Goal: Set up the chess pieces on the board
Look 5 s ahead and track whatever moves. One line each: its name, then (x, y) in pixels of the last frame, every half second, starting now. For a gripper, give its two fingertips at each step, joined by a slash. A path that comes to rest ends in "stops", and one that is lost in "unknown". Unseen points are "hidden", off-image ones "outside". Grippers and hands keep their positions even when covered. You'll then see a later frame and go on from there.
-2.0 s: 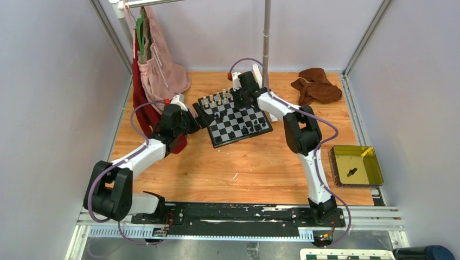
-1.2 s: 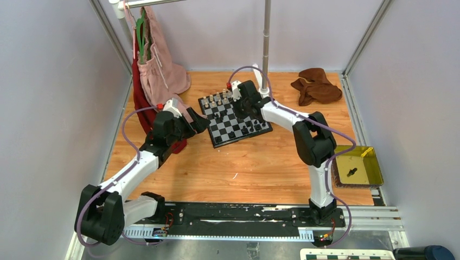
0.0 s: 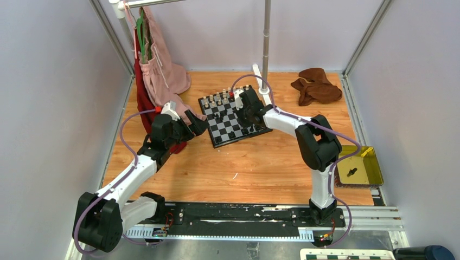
robot's right gripper: (240, 124)/(240, 124) (239, 125)/(241, 124) (238, 122)/(240, 121) (230, 107)/(234, 104) (224, 108)/(228, 105) (222, 107)/(226, 105) (222, 110)/(226, 108) (222, 110)/(225, 109) (223, 110)/(224, 109) (227, 112)/(227, 112) (232, 115)/(233, 115)

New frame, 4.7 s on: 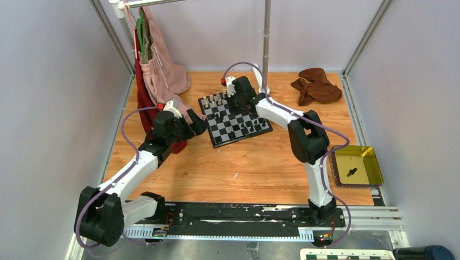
robot's right gripper: (229, 112)/(230, 112) (233, 121)/(234, 121) (234, 124)/(234, 124) (234, 124)/(234, 124) (233, 123)/(233, 123) (233, 125)/(233, 124) (232, 126)/(234, 125) (230, 122)/(233, 120) (224, 114)/(228, 111) (218, 112)/(222, 109) (217, 114)/(221, 110)

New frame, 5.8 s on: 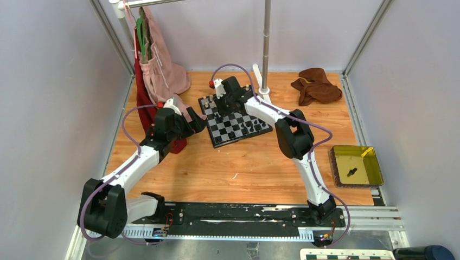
robot's right gripper: (218, 114)/(220, 113) (219, 113)/(219, 113) (219, 113)/(219, 112) (220, 112)/(220, 112) (220, 109)/(221, 109) (227, 111)/(227, 111) (228, 119)/(228, 119) (221, 128)/(221, 128) (220, 134)/(220, 134) (220, 137)/(220, 137) (221, 139)/(221, 139)

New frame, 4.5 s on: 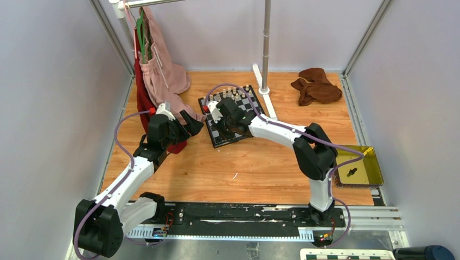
robot's right gripper: (220, 137)/(220, 136) (221, 139)/(221, 139) (222, 136)/(222, 135) (222, 135)/(222, 134) (221, 136)/(223, 134) (218, 129)/(220, 127) (222, 105)/(226, 103) (222, 114)/(225, 111) (220, 115)/(223, 112) (219, 117)/(223, 115) (219, 118)/(221, 117)

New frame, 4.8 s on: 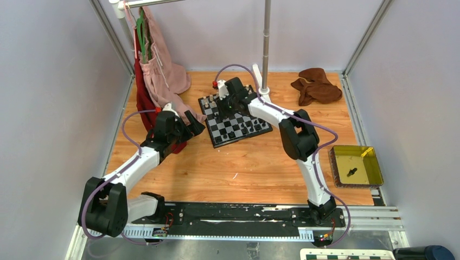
robot's left gripper: (189, 134)/(204, 126) (189, 134)/(204, 126) (189, 133)/(204, 126) (189, 134)/(204, 126) (189, 135)/(204, 127) (188, 135)/(204, 127) (189, 135)/(204, 127) (188, 135)/(204, 127) (189, 135)/(204, 127) (191, 130)/(206, 122) (201, 119)/(217, 113)
robot's right gripper: (219, 117)/(222, 115) (220, 118)/(220, 117) (221, 118)/(221, 118) (225, 124)/(225, 124) (226, 127)/(226, 127) (226, 127)/(226, 127) (226, 128)/(227, 128) (225, 129)/(227, 128) (225, 128)/(228, 126) (220, 115)/(222, 113) (229, 106)/(232, 104)

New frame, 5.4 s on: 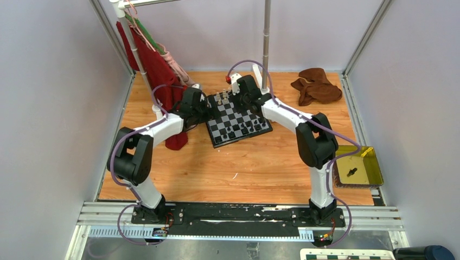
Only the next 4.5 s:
robot's left gripper: (205, 119)/(221, 114) (206, 117)/(221, 113) (207, 116)/(218, 112) (209, 113)/(218, 109) (209, 113)/(216, 110) (208, 112)/(215, 110) (208, 113)/(214, 111) (207, 113)/(214, 111) (208, 114)/(213, 112) (208, 116)/(212, 115)

